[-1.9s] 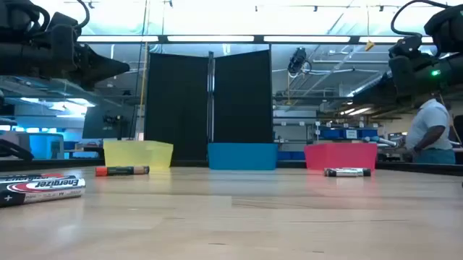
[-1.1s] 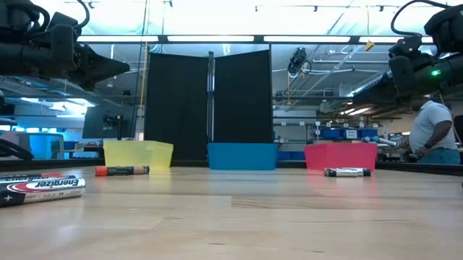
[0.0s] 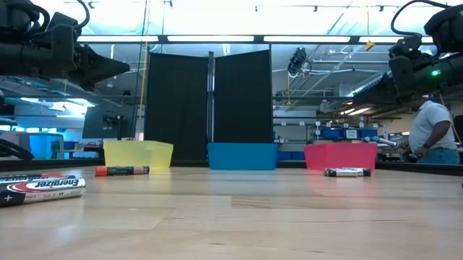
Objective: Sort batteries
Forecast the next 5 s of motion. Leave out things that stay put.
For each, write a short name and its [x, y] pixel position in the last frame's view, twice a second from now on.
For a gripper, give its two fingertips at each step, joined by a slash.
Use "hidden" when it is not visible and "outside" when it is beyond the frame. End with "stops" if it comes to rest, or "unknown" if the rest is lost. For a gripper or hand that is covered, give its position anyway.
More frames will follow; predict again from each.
robot's left gripper: [128, 69]/[128, 69] [128, 69]/[128, 68] [128, 69]/[128, 68] [128, 61]/[128, 61] [128, 53]/[127, 53] [128, 53]/[128, 53] [128, 53]/[128, 53] [128, 57]/[128, 57] stops
robot's right gripper: [353, 101]/[353, 101] [353, 101]/[353, 101] [349, 80]/[350, 81] [344, 44]/[344, 45] [350, 86]/[350, 86] outside outside outside outside outside outside

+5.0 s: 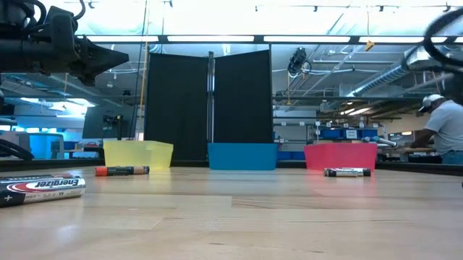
black and copper battery: hidden hidden [235, 91] [233, 92] [231, 93] [229, 94] [228, 92] [226, 90] [225, 89] [224, 86] [221, 82]
robot's left gripper: [128, 59]/[128, 58] [133, 65]/[133, 65] [147, 59]/[147, 59] [189, 74]/[189, 74] [226, 81]/[225, 76] [227, 84]/[226, 76] [228, 79]/[226, 71] [235, 82]/[232, 73] [238, 78]/[237, 76] [237, 73]/[236, 70] [234, 73]/[234, 71]
robot's right gripper: outside [347, 139]/[350, 140] [237, 92]/[238, 94] [226, 96]/[227, 98] [225, 94]/[227, 96] [225, 93]/[227, 95] [223, 88]/[224, 90] [223, 89]/[224, 91] [223, 89]/[224, 91] [221, 85]/[224, 89] [222, 90]/[229, 97]

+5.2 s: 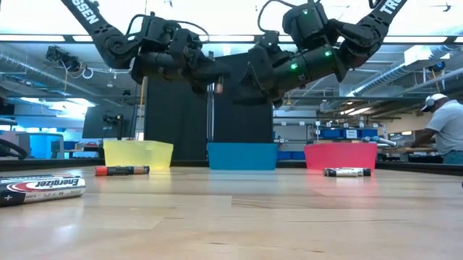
black and copper battery: [220, 81] [174, 109] [147, 126] hidden hidden hidden hidden hidden hidden hidden hidden
robot's left gripper: [230, 74]/[229, 71] [180, 121]/[181, 119] [149, 144]/[151, 143] [144, 156]/[146, 156] [151, 163]/[154, 163] [155, 151]/[161, 152] [191, 118]/[192, 118] [202, 75]/[202, 74] [206, 80]/[206, 80] [211, 74]/[211, 74] [206, 111]/[206, 110]
robot's right gripper: [225, 97]/[232, 104] [241, 129]/[247, 131] [246, 135]/[251, 137] [246, 135]/[251, 137] [246, 135]/[251, 137] [240, 127]/[246, 130] [239, 116]/[239, 117] [243, 108]/[243, 108] [234, 88]/[234, 88] [252, 77]/[252, 78] [308, 97]/[307, 97]

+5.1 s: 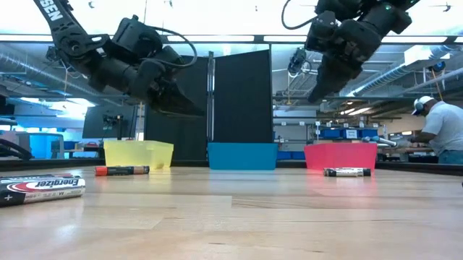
black and red battery: [114, 171] [114, 171] [114, 171] [114, 171] [114, 171] [114, 171] [113, 171] [170, 123] [221, 94] [239, 120] hidden
robot's left gripper: [205, 114]/[204, 114] [189, 120]/[189, 120] [128, 127]/[128, 127] [94, 147]/[94, 143] [104, 160]/[106, 158] [100, 172]/[102, 172] [94, 177]/[94, 177] [153, 106]/[153, 104] [217, 99]/[217, 99] [239, 133]/[239, 133] [236, 154]/[236, 154]
robot's right gripper: [313, 101]/[312, 102] [340, 130]/[340, 131] [326, 126]/[326, 126] [326, 126]/[326, 126] [324, 126]/[324, 126] [323, 124]/[322, 125] [322, 124]/[321, 124] [318, 121]/[318, 122] [312, 117]/[312, 117] stops

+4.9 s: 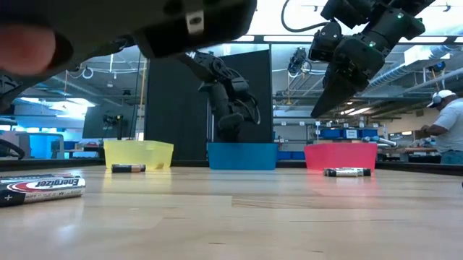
robot's left gripper: [236, 154]/[236, 154] [232, 155]/[233, 155] [245, 126]/[245, 126] [272, 87]/[272, 87] [276, 82]/[276, 82] [222, 71]/[222, 71] [197, 77]/[197, 77] stops
robot's right gripper: [313, 117]/[313, 117] [313, 116]/[313, 117] [312, 117]/[312, 117] [305, 120]/[305, 120] [303, 120]/[303, 120] [311, 119]/[311, 120] [352, 138]/[350, 138] [345, 154]/[341, 153] [348, 171]/[343, 167] stops

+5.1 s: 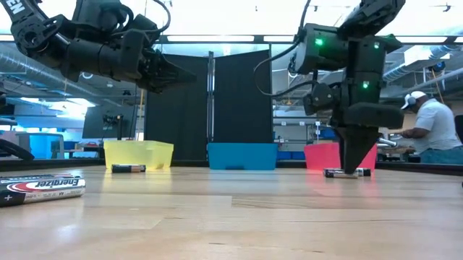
silver Energizer battery: [344, 173] [330, 153] [307, 121] [324, 134] hidden hidden hidden hidden hidden hidden hidden
robot's left gripper: [197, 78]/[197, 78] [197, 78]/[197, 78] [197, 80]/[197, 79] [197, 80]/[197, 80] [196, 84]/[196, 84] [195, 89]/[195, 89] [195, 89]/[195, 89] [190, 106]/[190, 106] [111, 108]/[111, 108] [61, 116]/[63, 107] [51, 147]/[54, 136]
robot's right gripper: [350, 175]/[347, 172] [350, 179]/[348, 178] [312, 120]/[312, 121] [330, 129]/[333, 129] [332, 160]/[335, 160] [332, 164]/[338, 164] [333, 129]/[340, 129] [301, 94]/[302, 94] [282, 105]/[282, 106] [280, 112]/[280, 113] [279, 113]/[279, 113]

